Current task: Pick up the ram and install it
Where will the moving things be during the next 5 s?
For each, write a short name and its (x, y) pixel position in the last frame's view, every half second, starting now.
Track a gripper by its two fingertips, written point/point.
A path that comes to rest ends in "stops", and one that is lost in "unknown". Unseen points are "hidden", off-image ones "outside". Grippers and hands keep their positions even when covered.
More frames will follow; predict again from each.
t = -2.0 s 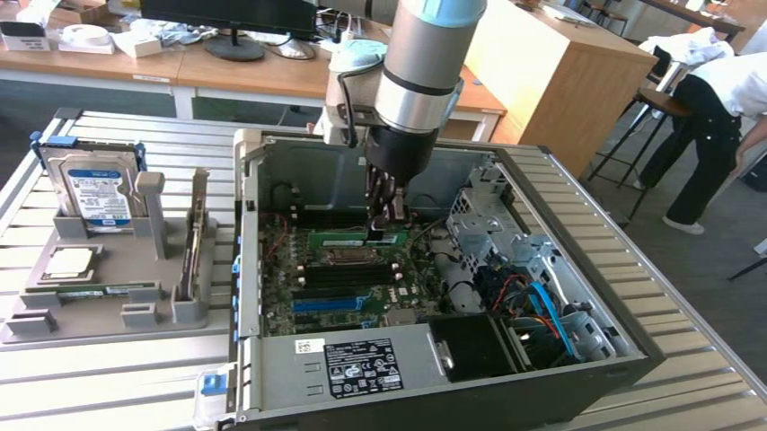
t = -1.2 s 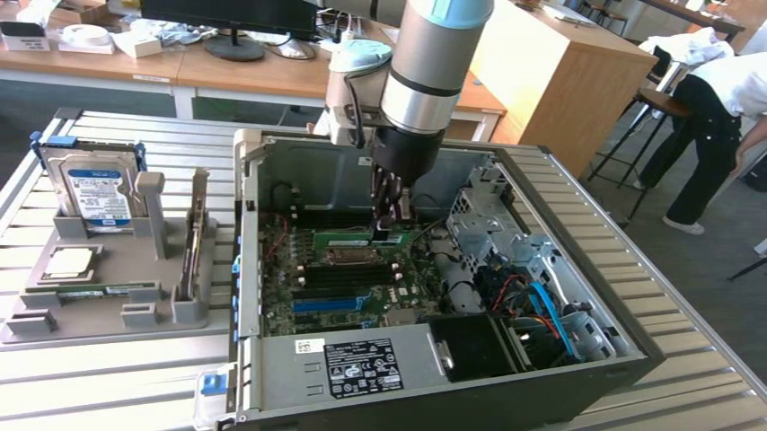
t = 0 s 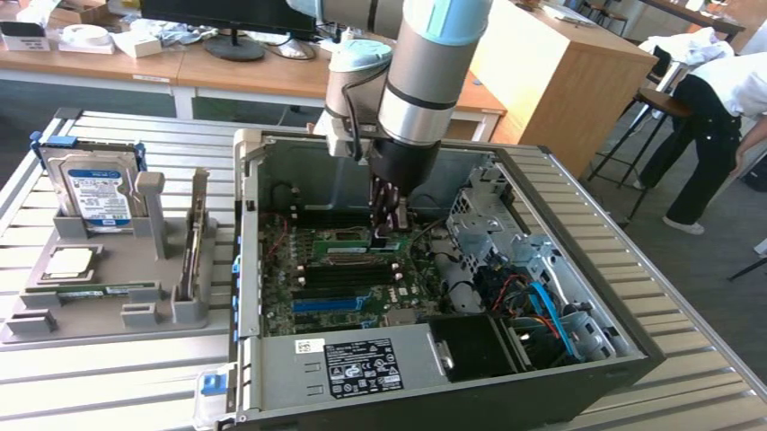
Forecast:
green RAM stick: (361, 248) (359, 252) (358, 254) (358, 256) (358, 257) (358, 258) (358, 260) stops
gripper: (375, 243)/(375, 244) (374, 247)/(374, 247) (372, 250)/(373, 251) (372, 251)/(372, 252) (373, 253)/(373, 253) (372, 254)/(372, 254) (372, 256)/(372, 256) stops

